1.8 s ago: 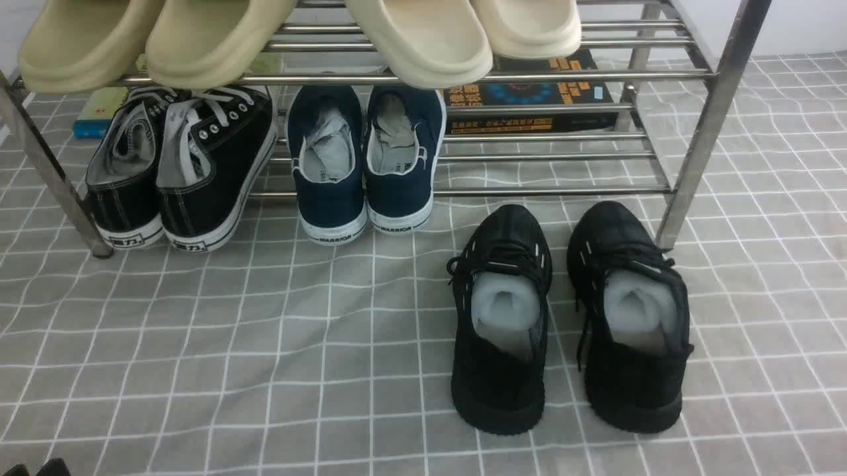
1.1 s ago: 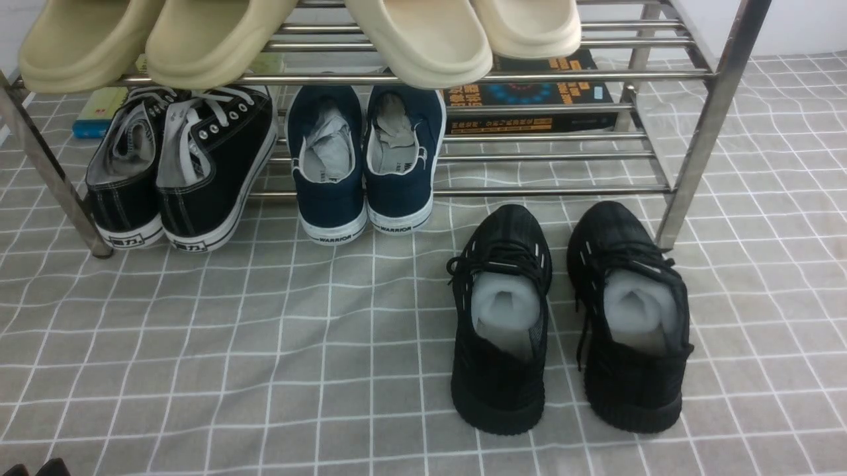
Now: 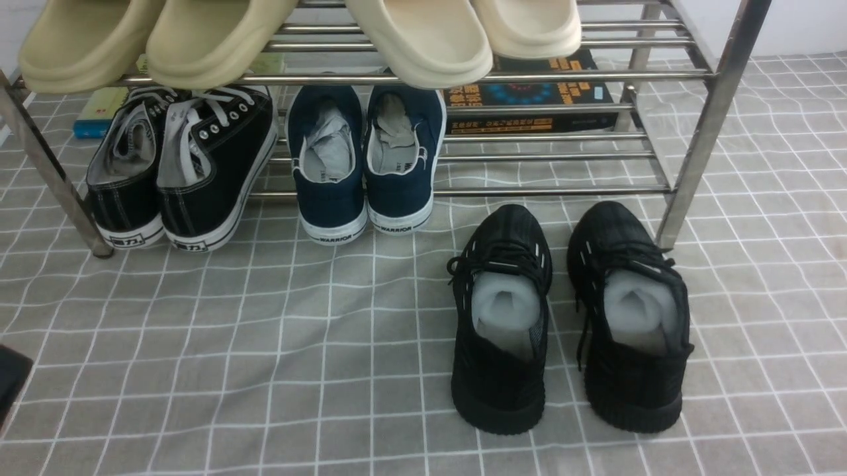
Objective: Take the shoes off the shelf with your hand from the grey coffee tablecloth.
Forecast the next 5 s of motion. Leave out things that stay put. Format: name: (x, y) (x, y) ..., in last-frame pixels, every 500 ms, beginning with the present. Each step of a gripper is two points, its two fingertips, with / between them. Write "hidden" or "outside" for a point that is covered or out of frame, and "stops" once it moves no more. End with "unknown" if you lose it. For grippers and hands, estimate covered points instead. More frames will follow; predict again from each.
black canvas sneaker with white laces: (134, 164) (134, 164) (134, 164) (134, 164) (114, 185) (84, 217) (39, 270) (61, 353) (87, 385) stops
robot's left gripper: (17, 368)/(17, 367) (65, 265)/(73, 260) (72, 211)/(108, 183) (52, 200)/(85, 170) (89, 204)/(96, 198) (51, 235)/(54, 233) outside outside outside/(0, 419) (2, 228)/(58, 197) (149, 198)/(191, 176)

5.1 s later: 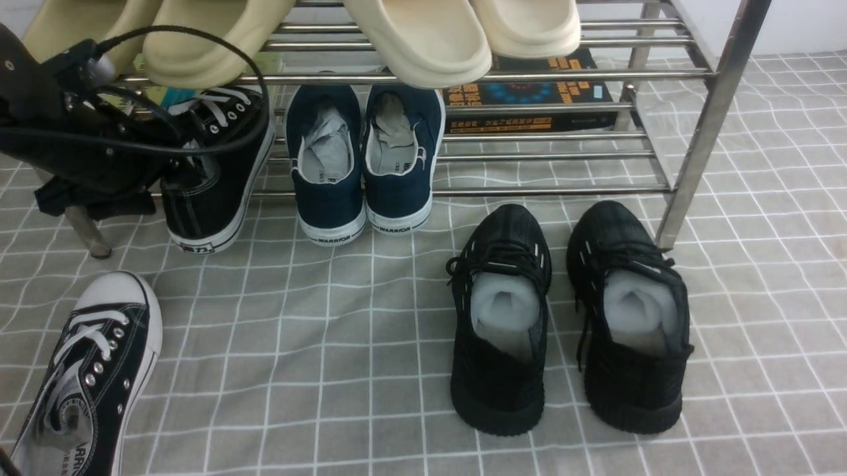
black canvas sneaker with white laces: (216, 164) (215, 181) (220, 247) (220, 331) (201, 378) (206, 374) stops
robot's left gripper: (155, 202)/(196, 181) (183, 227)/(185, 226) (108, 308)/(110, 307) (153, 386)/(156, 385) (132, 449)/(135, 448) (122, 412)/(170, 393) (0, 445)/(51, 431) (6, 440)/(6, 440) (3, 450)/(5, 450) (16, 465)/(20, 464) outside

